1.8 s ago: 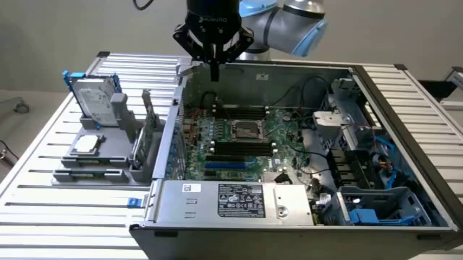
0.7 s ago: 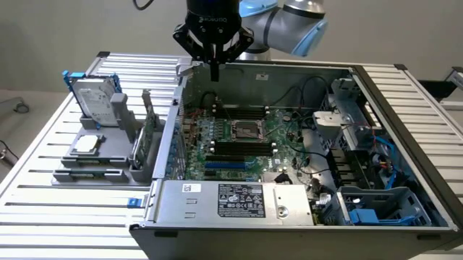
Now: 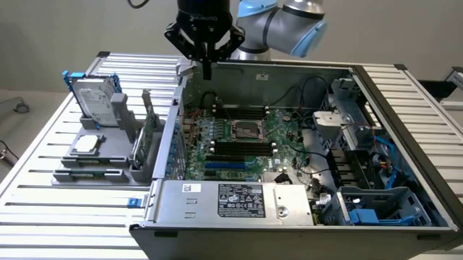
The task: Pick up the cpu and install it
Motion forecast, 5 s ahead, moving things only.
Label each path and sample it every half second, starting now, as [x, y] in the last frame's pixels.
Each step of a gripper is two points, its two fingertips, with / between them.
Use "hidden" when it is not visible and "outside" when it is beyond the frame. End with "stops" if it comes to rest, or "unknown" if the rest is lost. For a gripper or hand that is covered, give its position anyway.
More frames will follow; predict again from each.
gripper: [208, 78]/[207, 78] [196, 76]/[196, 76] [184, 76]/[184, 76] [172, 75]/[172, 75] [160, 75]/[160, 75] [149, 74]/[149, 74] [138, 74]/[137, 74] [127, 74]/[127, 74] [116, 75]/[116, 75] [106, 75]/[106, 75] [96, 75]/[95, 75]

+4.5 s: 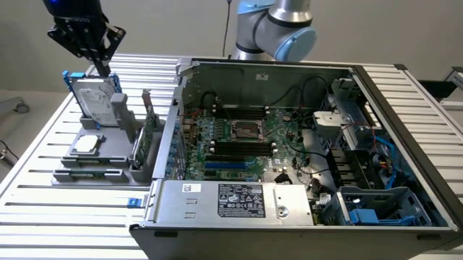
gripper: [106, 75]/[106, 75] [96, 75]/[95, 75] [85, 76]/[85, 76] [78, 78]/[78, 78] [74, 80]/[74, 80] [73, 81]/[73, 81] [69, 81]/[69, 81] [65, 83]/[65, 83] stops

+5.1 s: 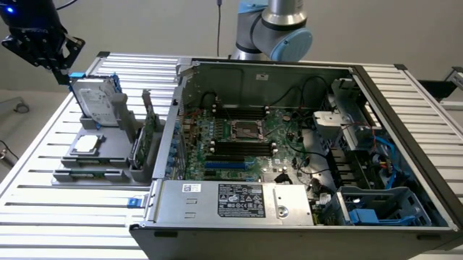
gripper: [65, 83]/[65, 83] [69, 84]/[60, 83] [74, 85]/[52, 84] [77, 88]/[49, 87] [77, 93]/[49, 93] [76, 102]/[47, 101] [73, 111]/[44, 111] [74, 117]/[45, 117] [80, 120]/[51, 120] [85, 123]/[57, 123] [88, 125]/[60, 125]

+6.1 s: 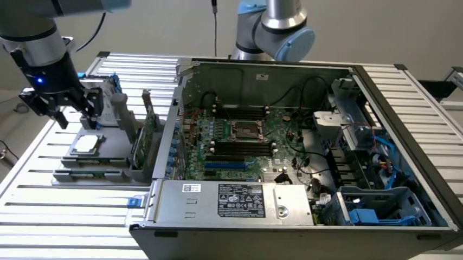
gripper: [93, 127]/[67, 127] [94, 129]/[68, 129] [94, 131]/[68, 131] [94, 133]/[69, 134] [95, 136]/[70, 136] [97, 138]/[72, 139] [97, 139]/[72, 140] stops

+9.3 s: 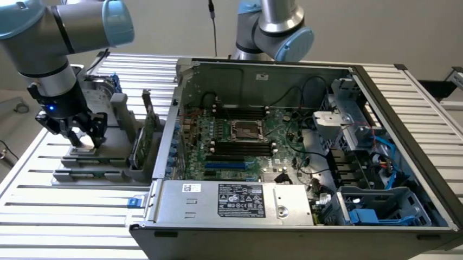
silver square CPU: [86, 144] [86, 143] [86, 143] [85, 142] [85, 140] [82, 136] [78, 130] [74, 124] [70, 116] [68, 108] [69, 101]
gripper: [97, 145]/[77, 144] [97, 145]/[77, 144] [97, 145]/[78, 144] [97, 144]/[78, 144] [96, 143]/[77, 142] [94, 138]/[74, 137] [90, 132]/[70, 131] [86, 125]/[65, 124] [82, 118]/[61, 117] [81, 110]/[58, 109] [82, 102]/[59, 101]

